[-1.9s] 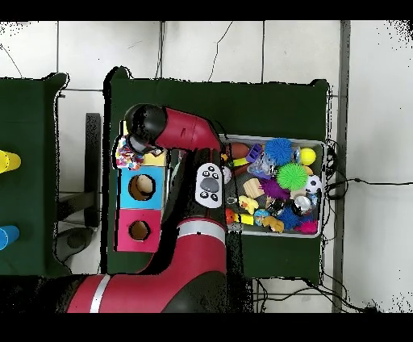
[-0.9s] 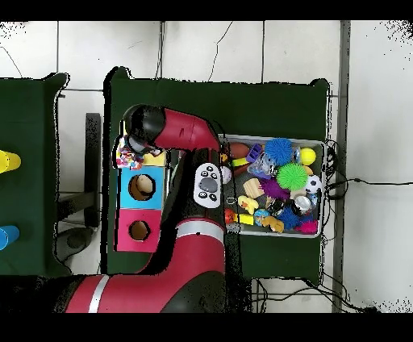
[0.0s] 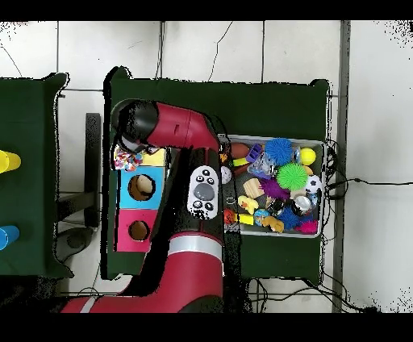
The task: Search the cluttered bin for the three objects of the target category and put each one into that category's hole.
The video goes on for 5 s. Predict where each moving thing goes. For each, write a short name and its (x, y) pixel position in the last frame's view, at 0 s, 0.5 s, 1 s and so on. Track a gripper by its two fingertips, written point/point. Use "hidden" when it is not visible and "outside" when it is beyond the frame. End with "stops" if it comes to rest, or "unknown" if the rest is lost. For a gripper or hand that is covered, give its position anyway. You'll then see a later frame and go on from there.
gripper: (146, 139)/(152, 143) (144, 134)/(153, 142) (143, 134)/(154, 143) (145, 135)/(155, 144) (148, 137)/(158, 146) (148, 137)/(158, 146) (146, 139)/(156, 147) (142, 141)/(152, 150) (138, 139)/(149, 149) (128, 143)/(138, 153) (123, 140)/(134, 150)

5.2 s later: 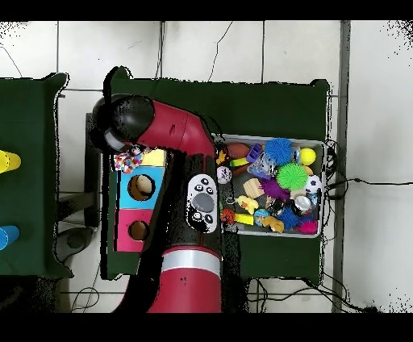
gripper: (126, 137)/(136, 147) (132, 137)/(141, 147) (131, 137)/(141, 146) (128, 135)/(138, 145) (114, 137)/(125, 148) (110, 150)/(120, 160) (115, 159)/(125, 169) (128, 157)/(137, 166) (136, 161)/(136, 161) (138, 159)/(138, 159) (146, 149)/(146, 149)

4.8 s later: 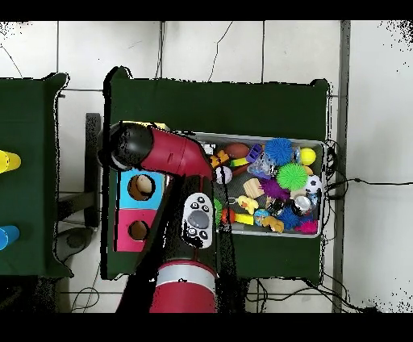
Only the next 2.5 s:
gripper: (141, 153)/(141, 153) (154, 143)/(154, 143) stops

